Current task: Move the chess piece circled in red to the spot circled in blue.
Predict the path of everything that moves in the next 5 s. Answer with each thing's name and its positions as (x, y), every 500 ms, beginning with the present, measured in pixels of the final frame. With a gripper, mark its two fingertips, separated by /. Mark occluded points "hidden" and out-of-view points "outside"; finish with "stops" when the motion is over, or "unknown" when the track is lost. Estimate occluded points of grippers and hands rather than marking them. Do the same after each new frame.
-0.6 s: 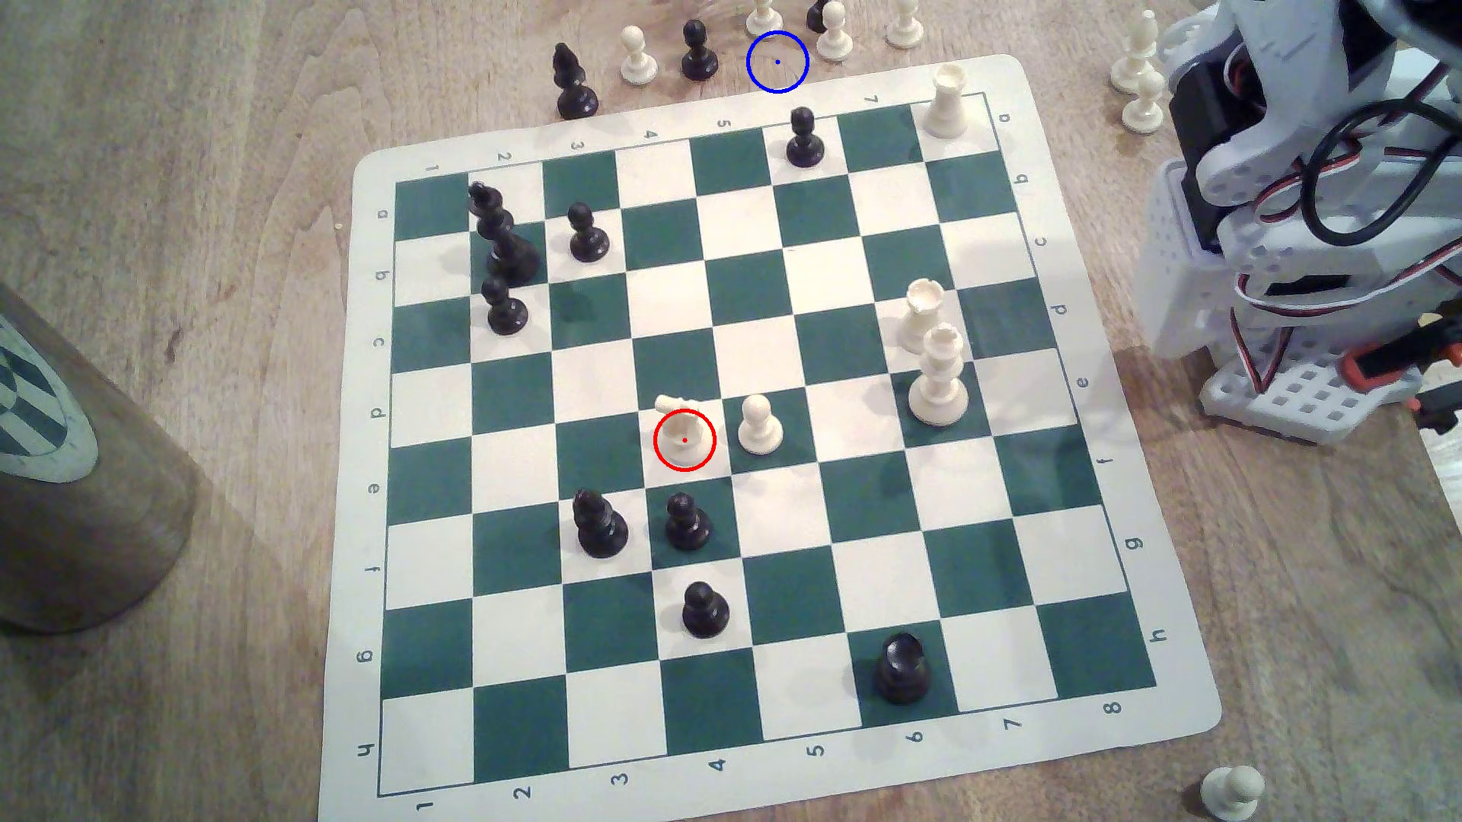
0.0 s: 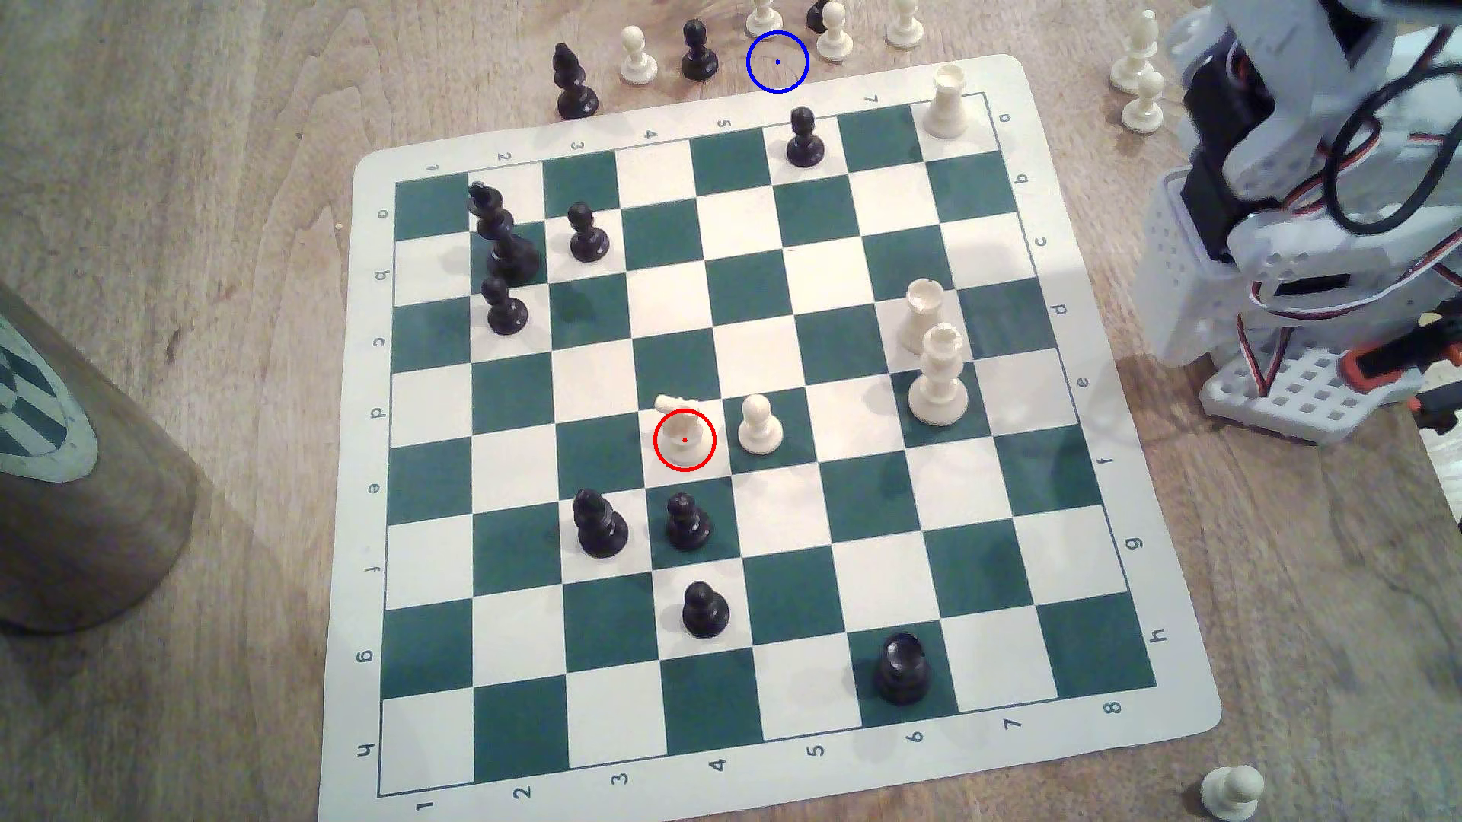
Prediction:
white knight chess piece: (683, 432) (683, 432) (683, 432) (683, 432) (683, 432) (683, 432) (683, 432) (683, 432) (678, 415) (653, 334) (679, 174)
white robot gripper: outside outside outside outside outside (672, 406)/(666, 379) (683, 459)/(673, 420) (688, 464)/(678, 427) (673, 433)/(671, 410) (647, 349)/(646, 326) (673, 188)/(673, 167)

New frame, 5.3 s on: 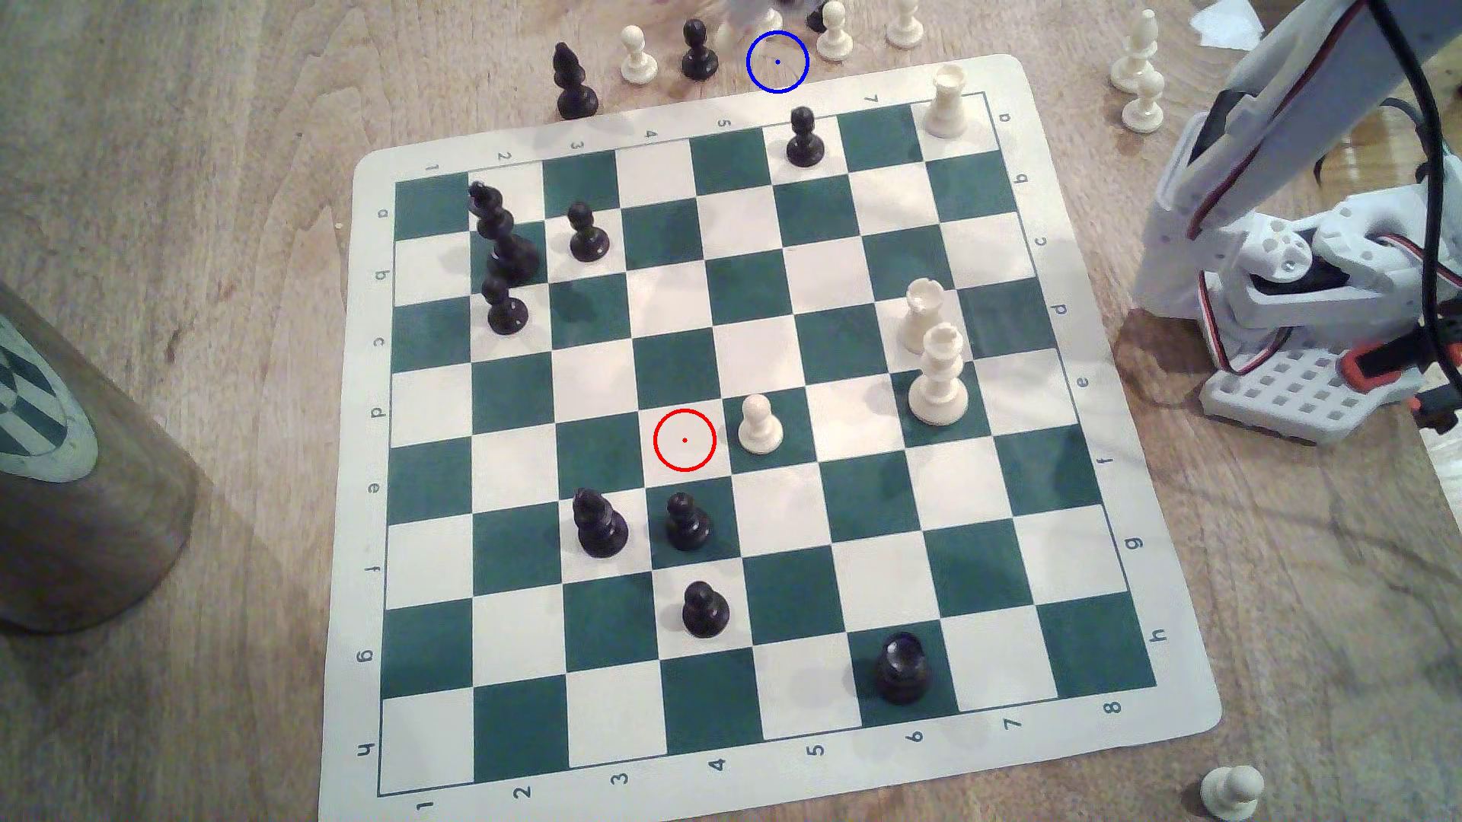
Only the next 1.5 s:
white knight chess piece: (742, 7) (774, 39) (776, 48) (777, 55)
white robot gripper: (738, 21)/(736, 2) (768, 50)/(765, 30) (768, 59)/(765, 37) (768, 66)/(765, 43)

